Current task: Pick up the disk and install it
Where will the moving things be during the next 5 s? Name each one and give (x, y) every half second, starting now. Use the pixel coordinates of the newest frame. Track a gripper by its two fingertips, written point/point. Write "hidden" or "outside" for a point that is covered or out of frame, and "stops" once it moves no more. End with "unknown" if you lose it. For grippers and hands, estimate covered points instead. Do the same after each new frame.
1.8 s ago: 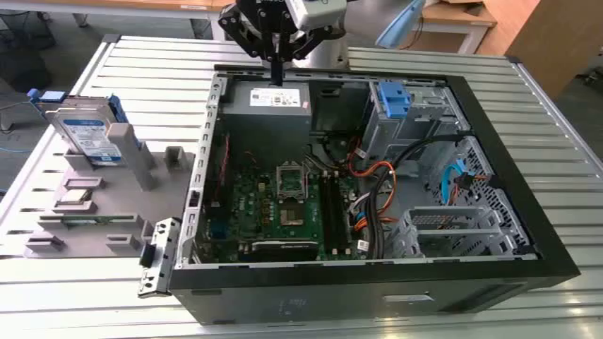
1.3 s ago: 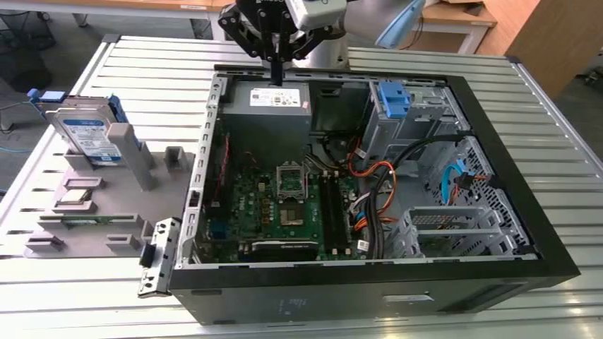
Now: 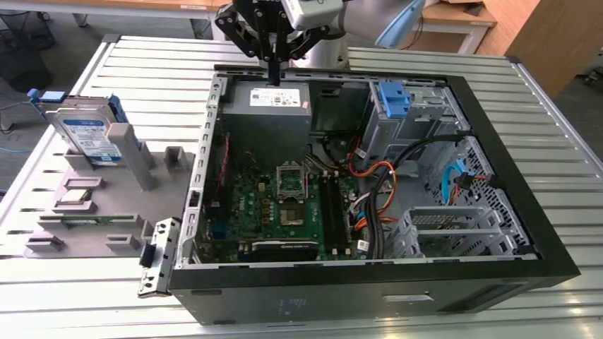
gripper: (275, 85)/(275, 85) (275, 85)/(275, 85) (273, 85)/(273, 85) (269, 85)/(268, 85) (267, 85)/(266, 85) (265, 85)/(265, 85) (264, 85)/(264, 85) (263, 85)/(263, 85) stops

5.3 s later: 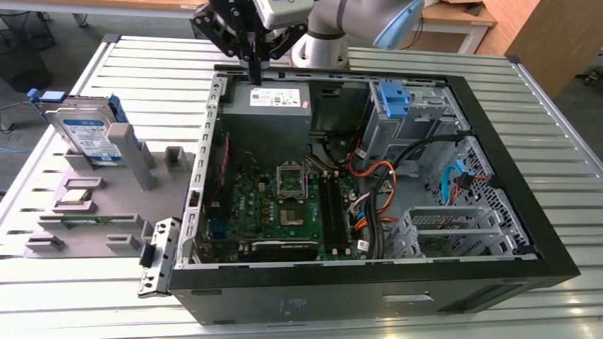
gripper: (257, 85)/(257, 85) (255, 85)/(255, 85) (254, 85)/(254, 85) (253, 85)/(253, 85) (251, 85)/(251, 85) (251, 85)/(251, 85) (249, 85)/(249, 85) (247, 85)/(247, 85) stops

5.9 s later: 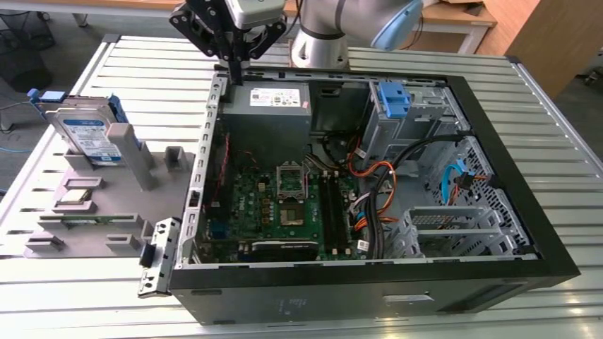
gripper: (239, 85)/(239, 85) (238, 85)/(238, 85) (237, 85)/(237, 85) (236, 85)/(236, 85) (234, 85)/(234, 85) (232, 85)/(232, 85) (231, 85)/(230, 85) (231, 85)/(230, 85) (229, 85)/(229, 85) (225, 85)/(225, 85) (219, 85)/(219, 85)

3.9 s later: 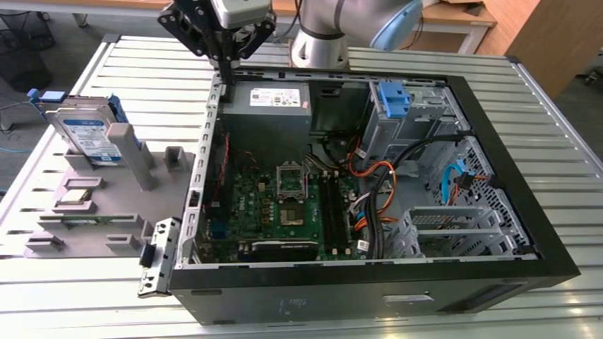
gripper: (230, 85)/(229, 85) (226, 85)/(226, 85) (220, 85)/(220, 85) (214, 85)/(214, 85) (208, 85)/(208, 85) (202, 85)/(202, 85) (202, 85)/(202, 85) (201, 85)/(201, 85) (198, 85)/(198, 85) (195, 85)/(194, 85) (193, 85)/(193, 85)

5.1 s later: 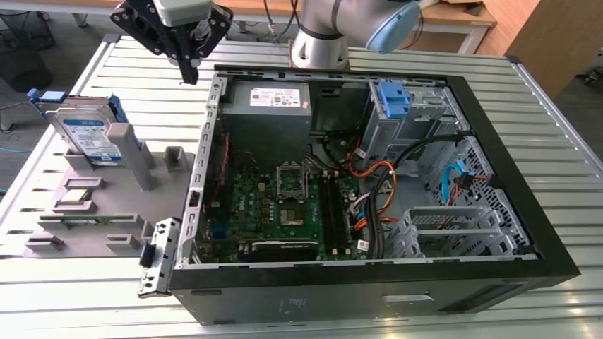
gripper: (193, 86)/(193, 86) (191, 86)/(191, 86) (189, 85)/(189, 85) (188, 85)/(188, 85) (186, 85)/(185, 85) (181, 86)/(181, 86) (175, 86)/(175, 86) (168, 86)/(168, 86) (163, 86)/(163, 86) stops

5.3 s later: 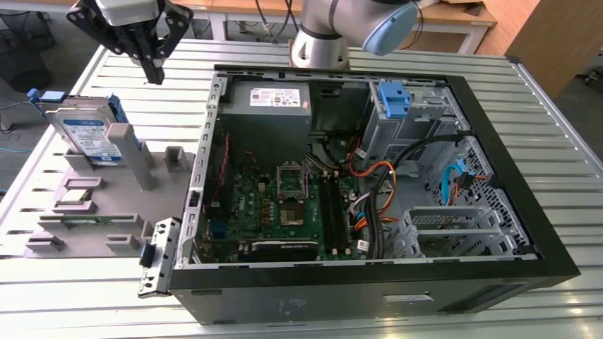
gripper: (159, 86)/(159, 86) (156, 87)/(156, 87) (153, 87)/(153, 87) (151, 87)/(150, 87) (148, 87)/(148, 87) (146, 87)/(146, 87) (143, 87)/(143, 87) stops

